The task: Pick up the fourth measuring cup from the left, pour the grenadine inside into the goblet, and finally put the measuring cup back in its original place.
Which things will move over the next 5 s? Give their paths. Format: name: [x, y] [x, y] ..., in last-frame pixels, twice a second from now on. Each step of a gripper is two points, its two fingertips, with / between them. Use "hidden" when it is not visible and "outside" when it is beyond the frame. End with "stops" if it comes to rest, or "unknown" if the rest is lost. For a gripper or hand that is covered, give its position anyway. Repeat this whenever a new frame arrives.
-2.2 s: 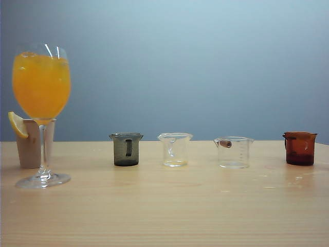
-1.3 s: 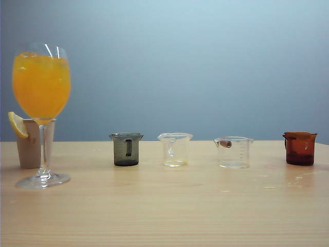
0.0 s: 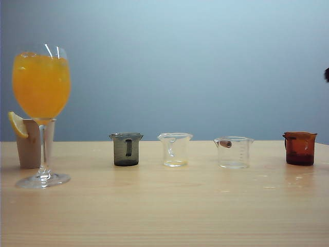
amber glass measuring cup: [300, 148] [300, 148] [300, 148] [300, 148] [299, 148] [295, 130] [287, 102] [249, 61] [183, 17] [129, 21] [95, 33]
robot's left gripper: outside outside outside outside outside outside [92, 3]/[92, 3] [68, 5]/[68, 5] outside outside [36, 18]/[36, 18]
robot's right gripper: outside [318, 133]/outside [287, 137]/[328, 138] [275, 149]/[312, 148] [276, 151]/[312, 150] [283, 150]/[305, 149] [272, 103]/[293, 103] [233, 66]/[254, 68] [170, 13]/[189, 20] [103, 15]/[123, 24] [80, 32]/[102, 40]

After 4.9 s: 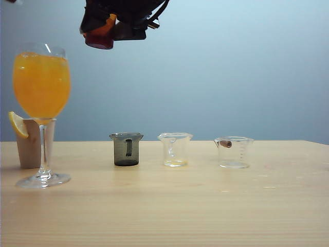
amber glass measuring cup: [100, 31] [81, 36] [76, 33] [70, 29] [69, 26] [67, 26] [64, 26] [64, 24] [61, 20] [55, 16] [55, 16]
robot's left gripper: [43, 8]/[43, 8] [32, 19]/[32, 19] stops
robot's right gripper: [84, 27]/[106, 36] [63, 34]/[86, 39] [61, 31]/[84, 36] [53, 29]/[76, 30] [55, 26]/[75, 21] [54, 27]/[73, 19] [54, 32]/[70, 21] [55, 33]/[69, 19] [55, 31]/[68, 16] [50, 31]/[62, 13] [52, 31]/[62, 12]

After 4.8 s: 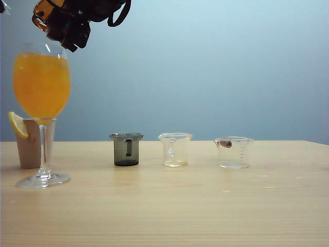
amber glass measuring cup: [56, 16] [52, 15] [49, 14] [50, 14] [50, 14] [51, 14] [51, 14] [51, 14] stops
robot's right gripper: [52, 31]/[62, 13] [52, 32]/[60, 11] [47, 31]/[53, 8] [48, 31]/[53, 7] [49, 31]/[53, 8] [51, 32]/[54, 8] [51, 32]/[54, 8] [51, 32]/[52, 7] [52, 33]/[51, 6] [53, 32]/[50, 5] [55, 31]/[49, 3]

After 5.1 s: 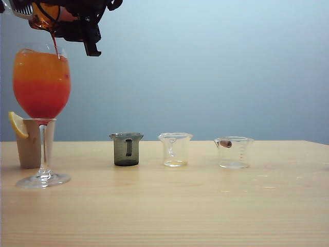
amber glass measuring cup: [52, 11] [48, 6] [44, 3] [43, 2] [43, 3] [42, 4] [46, 5] [60, 8] [59, 14] [59, 16] [105, 16]
robot's right gripper: [55, 31]/[50, 3] [50, 21]/outside [46, 17]/outside [46, 16]/outside [47, 16]/outside [46, 18]/outside [50, 21]/outside [59, 25]/[66, 5] [48, 22]/[62, 9] [46, 15]/[63, 8] [93, 16]/[112, 17]

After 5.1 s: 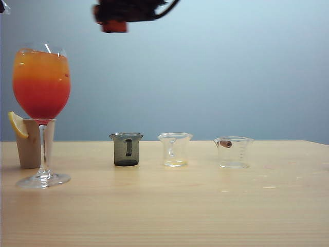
amber glass measuring cup: [113, 15] [173, 37] [258, 64] [279, 105] [288, 141] [286, 147] [277, 148] [277, 146] [275, 149] stops
robot's right gripper: [100, 17]/[119, 19] [159, 31]/[177, 34] [244, 60]/[268, 59] [270, 116]/[295, 115] [274, 146]/[299, 145] [270, 151]/[293, 150] [262, 152]/[297, 151] [260, 144]/[297, 144] [262, 150]/[300, 150] [283, 86]/[285, 87] outside

